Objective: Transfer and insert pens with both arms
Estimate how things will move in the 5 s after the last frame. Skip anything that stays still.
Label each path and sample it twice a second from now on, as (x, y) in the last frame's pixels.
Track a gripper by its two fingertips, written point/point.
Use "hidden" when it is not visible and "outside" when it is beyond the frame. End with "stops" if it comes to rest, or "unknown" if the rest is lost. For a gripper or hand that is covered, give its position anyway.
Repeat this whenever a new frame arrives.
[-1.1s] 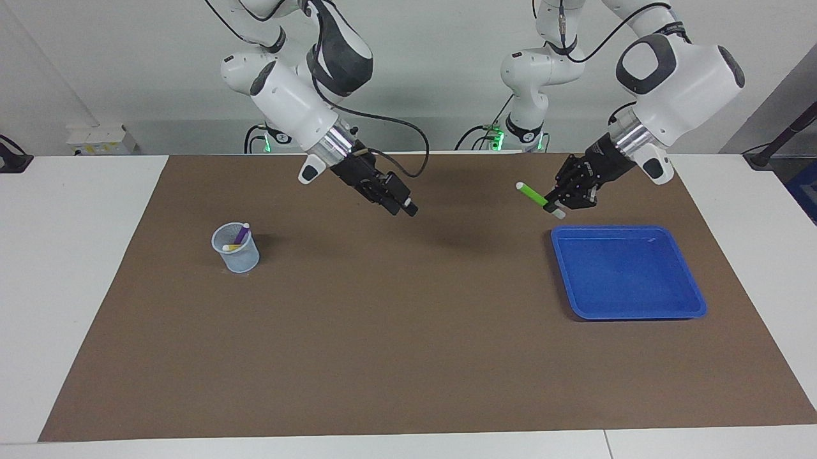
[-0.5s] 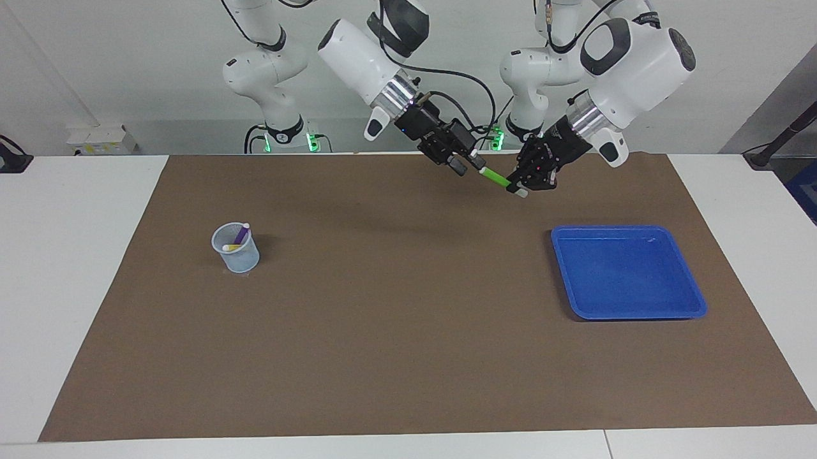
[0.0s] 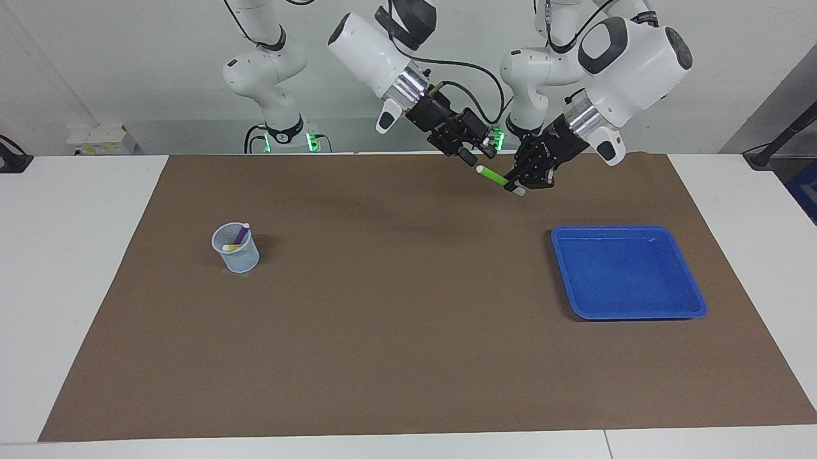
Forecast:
green pen: (500, 180) (502, 180) (502, 180) (502, 180) (501, 180) (498, 182) (484, 190) (440, 202) (371, 202) (280, 203) (232, 219)
robot's left gripper: (508, 189)/(507, 183) (508, 188)/(507, 182) (508, 187)/(507, 182) (510, 186)/(508, 181) (511, 190)/(507, 172) (516, 192)/(509, 161) (516, 190)/(510, 161) (520, 176)/(534, 157) (546, 174)/(572, 166) (583, 169)/(616, 166) (616, 164)/(654, 161)
robot's right gripper: (481, 161)/(499, 153) (483, 176)/(499, 170) (488, 175)/(497, 172) (489, 175)/(495, 173) (489, 176)/(494, 174) (488, 177)/(494, 175) (476, 186)/(482, 183) (433, 205)/(440, 203) (348, 200)/(356, 197) (247, 203)/(255, 201) (218, 216)/(226, 213)

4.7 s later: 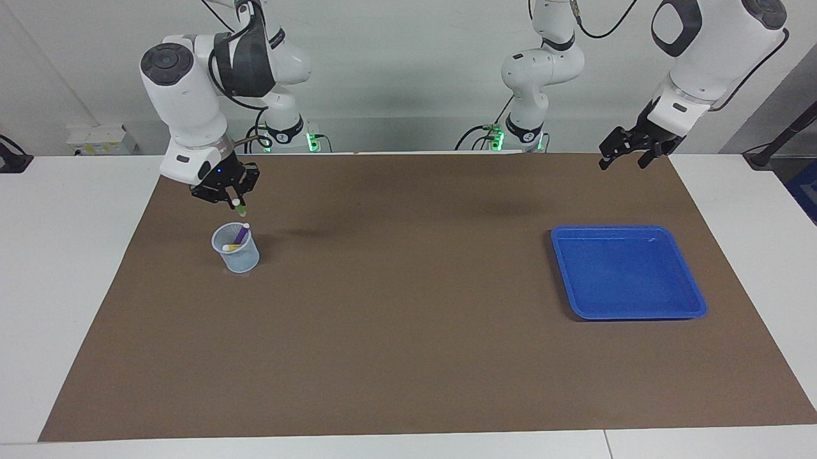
green pen: (239, 207) (227, 228) (232, 240) (236, 251) stops
robot's left gripper: (602, 167)/(638, 165) (620, 162)/(658, 159) (623, 164)/(663, 161) (625, 165)/(666, 163) (622, 169)/(664, 168) stops
robot's right gripper: (234, 206)/(242, 204) (219, 220)/(227, 217) (223, 229)/(231, 226) (207, 232)/(237, 220) (194, 201)/(236, 189) (177, 181)/(224, 171) (194, 192)/(240, 182) (189, 192)/(235, 183) stops

